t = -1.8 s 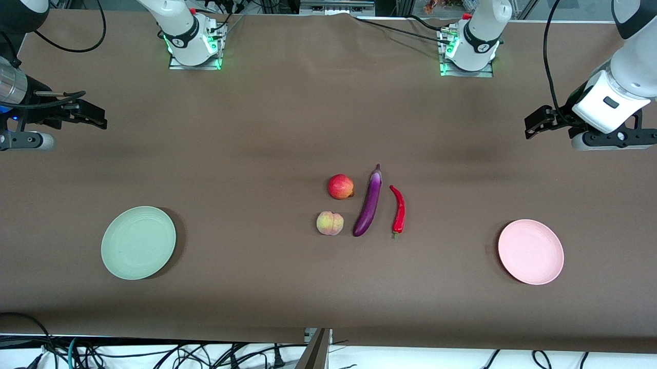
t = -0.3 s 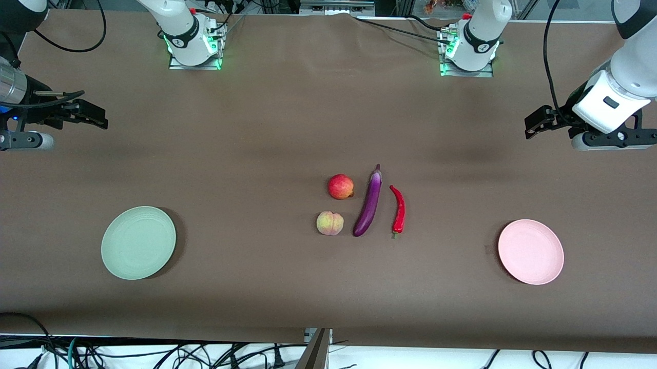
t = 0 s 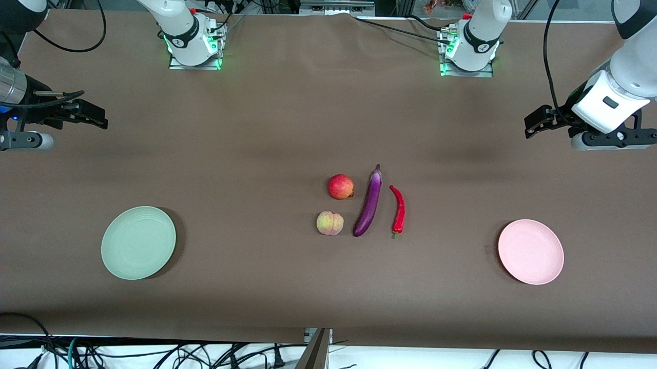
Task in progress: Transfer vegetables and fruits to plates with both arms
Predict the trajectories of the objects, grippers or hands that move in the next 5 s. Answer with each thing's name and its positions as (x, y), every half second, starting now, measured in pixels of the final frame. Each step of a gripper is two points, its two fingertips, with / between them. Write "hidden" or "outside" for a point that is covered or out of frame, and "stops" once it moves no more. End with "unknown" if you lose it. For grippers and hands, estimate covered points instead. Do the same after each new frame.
red chili pepper: (399, 210) (399, 210) (399, 210) (399, 210) (399, 210) (399, 210) (399, 210) (399, 210) (401, 211) (438, 216) (511, 225)
robot's left gripper: (527, 135)/(567, 133) (527, 134)/(567, 133) (527, 133)/(567, 132) (525, 133)/(564, 132) (517, 135)/(555, 134) (471, 166)/(506, 168) (423, 183)/(455, 187) (393, 202)/(421, 207) (390, 208)/(406, 211) (428, 216)/(435, 216) (518, 228)/(526, 229)
robot's right gripper: (63, 125)/(104, 125) (63, 125)/(104, 125) (64, 127)/(105, 127) (72, 132)/(111, 132) (81, 139)/(119, 138) (93, 150)/(129, 150) (135, 162)/(169, 165) (159, 164)/(194, 167) (183, 175)/(216, 176) (254, 185)/(283, 190) (301, 188)/(328, 194)

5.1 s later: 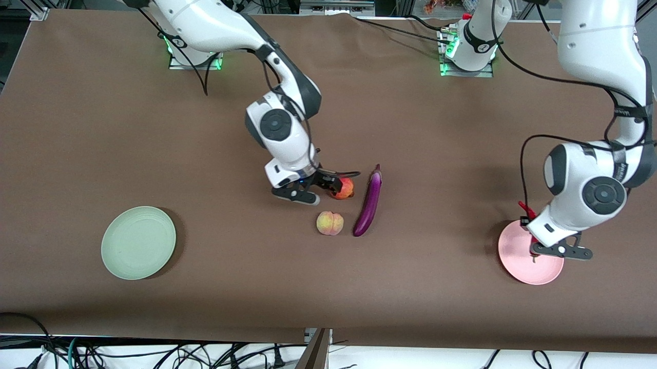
red pomegranate: (341, 187) (341, 187) (341, 187) (341, 187) (331, 193) (281, 210) (193, 233) (147, 242) (148, 246) hidden (160, 228)
purple eggplant: (370, 202) (370, 202) (370, 202) (370, 202) (370, 202) (370, 202) (370, 202) (370, 202) (385, 209) (473, 231) (525, 238)
red chili pepper: (532, 228) (537, 242) (540, 248) (544, 253) stops
robot's left gripper: (531, 231)/(539, 232) (536, 243)/(544, 244) (539, 251)/(547, 252) (542, 253)/(560, 256) (500, 232)/(531, 242) (446, 212)/(472, 223) (370, 195)/(395, 206) (364, 191)/(385, 200) (377, 198)/(387, 202) (468, 222)/(479, 223) (528, 226)/(540, 228)
robot's right gripper: (308, 187)/(334, 193) (323, 183)/(349, 188) (327, 184)/(353, 189) (327, 183)/(353, 188) (328, 186)/(351, 190) (276, 200)/(301, 204) (172, 231)/(199, 228) (130, 241)/(156, 234) (127, 248)/(156, 239) (183, 237)/(212, 236) (262, 226)/(290, 231)

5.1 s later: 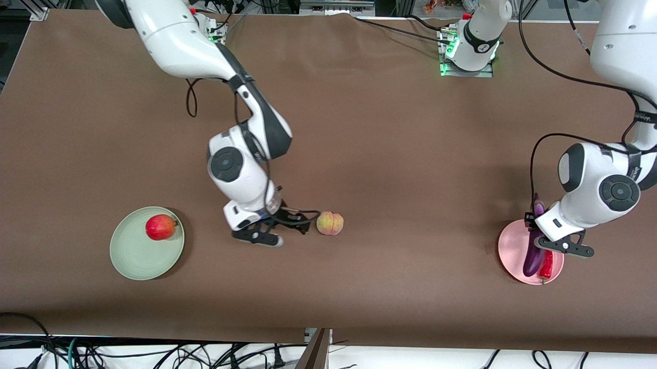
red pomegranate: (160, 228) (157, 228) (157, 234) (158, 242) (159, 249) stops
pale peach: (330, 222) (330, 222) (330, 222) (330, 222) (313, 224) (261, 229) (210, 234) (157, 237) (116, 238) (126, 242) (128, 242)
purple eggplant: (535, 238) (533, 246) stops
robot's left gripper: (530, 228)/(541, 231) (527, 236)/(540, 239) (523, 236)/(554, 243) (532, 236)/(567, 244) (552, 213)/(591, 221) (553, 163)/(598, 166) (542, 145)/(583, 148) (538, 139)/(579, 142) stops
robot's right gripper: (275, 227)/(303, 232) (306, 222)/(333, 225) (313, 223)/(340, 225) (312, 229)/(338, 231) (315, 228)/(340, 229) (310, 234)/(331, 235) (232, 239)/(257, 239) (133, 245)/(157, 235) (101, 249)/(124, 237) (119, 254)/(142, 242) (108, 236)/(134, 224)

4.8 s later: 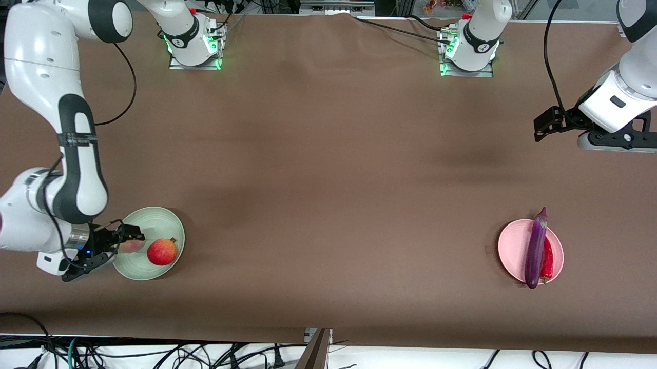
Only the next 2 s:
robot's right gripper: (116, 251)/(141, 238) (96, 215)/(123, 207) (63, 170)/(100, 165) (60, 123)/(99, 117) (54, 117)/(95, 112)

